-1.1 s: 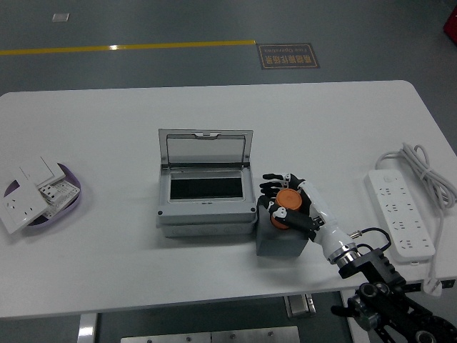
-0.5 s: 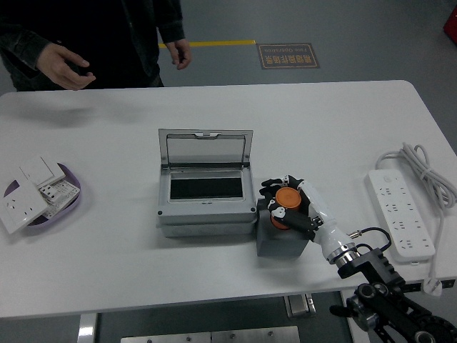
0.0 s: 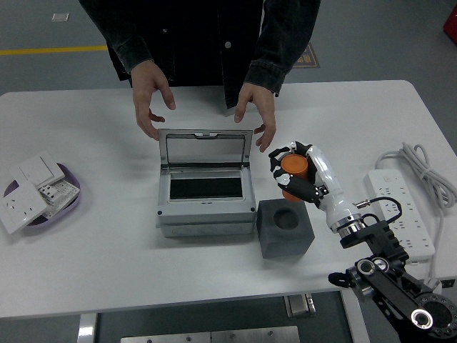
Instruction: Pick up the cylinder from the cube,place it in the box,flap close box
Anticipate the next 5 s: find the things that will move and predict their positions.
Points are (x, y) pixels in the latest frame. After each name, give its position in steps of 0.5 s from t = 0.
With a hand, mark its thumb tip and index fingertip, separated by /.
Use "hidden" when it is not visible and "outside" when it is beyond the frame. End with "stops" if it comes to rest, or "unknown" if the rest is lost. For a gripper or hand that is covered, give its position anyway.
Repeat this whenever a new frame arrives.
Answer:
orange cylinder: (293, 177) (245, 151) (218, 163) (212, 184) (215, 189) (219, 190) (220, 190) (220, 190) (220, 190) (221, 192) (225, 192)
transparent hinged box lid: (206, 148) (206, 148) (206, 148) (206, 148) (206, 148) (206, 148) (206, 148) (205, 152) (205, 163) (206, 185) (206, 186)
white and black robot hand: (276, 172)/(269, 156) (221, 151)/(215, 142) (197, 174)/(189, 164) (191, 196)/(183, 181) (183, 200)/(177, 179) (178, 176)/(175, 148) (191, 139)/(191, 113) (202, 141)/(203, 118) (206, 168)/(205, 147) (215, 184)/(211, 165) (264, 142)/(262, 124)
human hand on the left: (173, 109)/(159, 139) (177, 130)/(159, 162) (179, 131)/(159, 165) (179, 130)/(159, 166) (179, 130)/(159, 166) (180, 129)/(159, 166) (183, 130)/(159, 165) (185, 132)/(160, 165) (184, 134)/(159, 167) (150, 119)/(135, 153) (37, 58)/(46, 85)
human hand on the right: (237, 121)/(261, 151) (231, 128)/(256, 154) (233, 131)/(256, 159) (233, 131)/(253, 165) (234, 130)/(254, 165) (235, 129)/(255, 163) (235, 129)/(254, 164) (237, 130)/(255, 163) (238, 135)/(261, 160) (210, 131)/(236, 150) (86, 84)/(91, 98)

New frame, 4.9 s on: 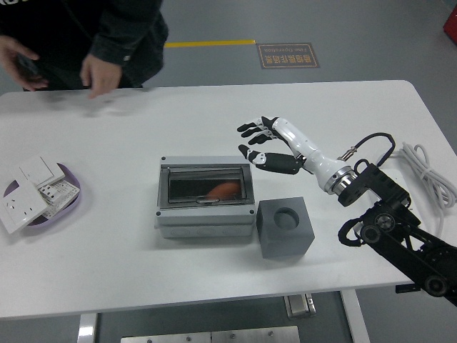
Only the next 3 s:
white and black robot hand: (239, 146)/(237, 130) (362, 122)/(363, 97) outside outside outside outside outside

